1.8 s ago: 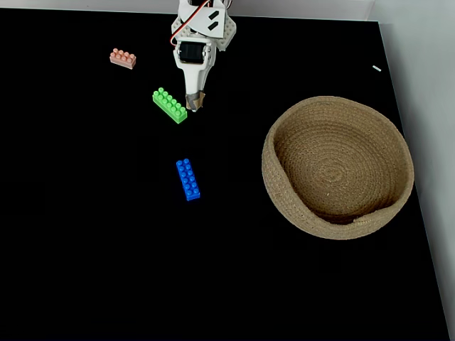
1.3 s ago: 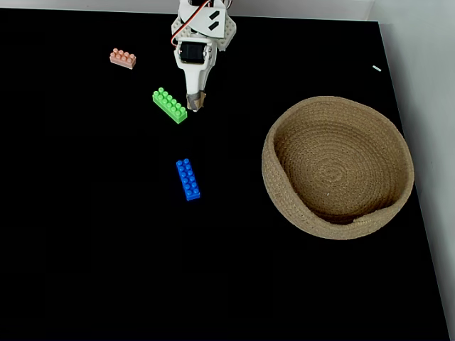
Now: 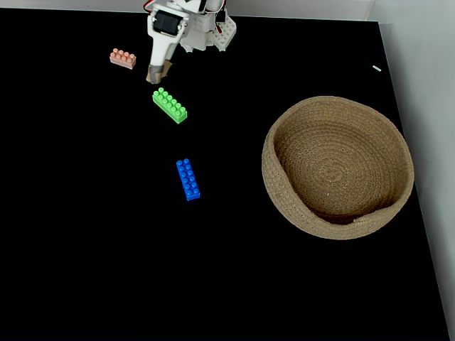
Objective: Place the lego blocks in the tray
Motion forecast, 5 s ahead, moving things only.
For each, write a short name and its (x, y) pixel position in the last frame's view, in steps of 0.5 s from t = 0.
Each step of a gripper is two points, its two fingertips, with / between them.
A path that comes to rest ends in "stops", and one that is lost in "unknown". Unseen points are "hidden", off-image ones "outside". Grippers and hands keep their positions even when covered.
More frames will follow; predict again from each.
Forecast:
pink lego block: (123, 58) (123, 58) (123, 58) (123, 58) (123, 58) (131, 68) (225, 103) (299, 143) (323, 163) stops
white robot gripper: (153, 82)/(163, 75) (120, 77)/(138, 61) (104, 74)/(127, 52) (114, 75)/(136, 52) (121, 65)/(132, 55) (132, 76)/(142, 65) (228, 111)/(234, 100) (302, 150)/(305, 140) (288, 161)/(296, 141) (191, 141)/(213, 106) (141, 123)/(175, 86)

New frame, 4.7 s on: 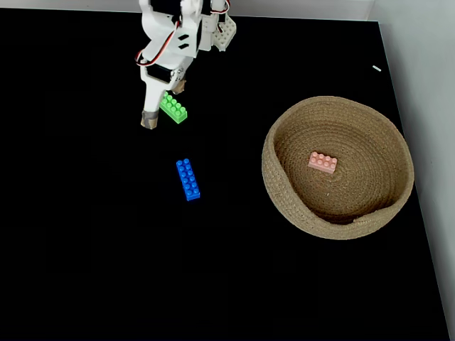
green lego block: (170, 105) (170, 105) (170, 105) (174, 103) (178, 102) (250, 100) (298, 120) (301, 122) (304, 123) stops
white robot gripper: (148, 128)/(177, 92) (136, 119)/(173, 82) (139, 117)/(178, 85) (153, 114)/(179, 90) (166, 110)/(180, 95) (238, 110)/(250, 91) (289, 131)/(296, 116) (236, 141)/(262, 128) (183, 151)/(228, 140) (131, 161)/(194, 152) (143, 185)/(203, 173)

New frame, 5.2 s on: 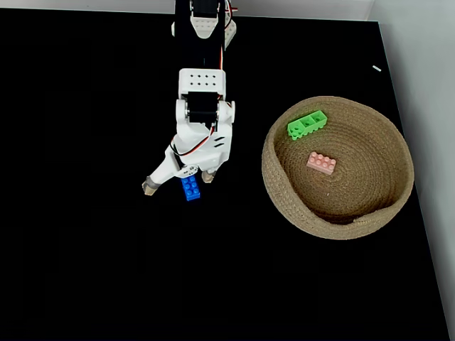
blue lego block: (188, 180) (194, 178) (249, 159) (304, 140) (326, 154) (325, 184) stops
white robot gripper: (148, 194)/(207, 181) (185, 193)/(205, 185) (246, 172)/(262, 161) (307, 152)/(319, 136) (326, 144)/(336, 126) (286, 132)/(294, 119) (231, 110)/(236, 106) (212, 104)/(215, 100) (205, 102)/(207, 99) stops

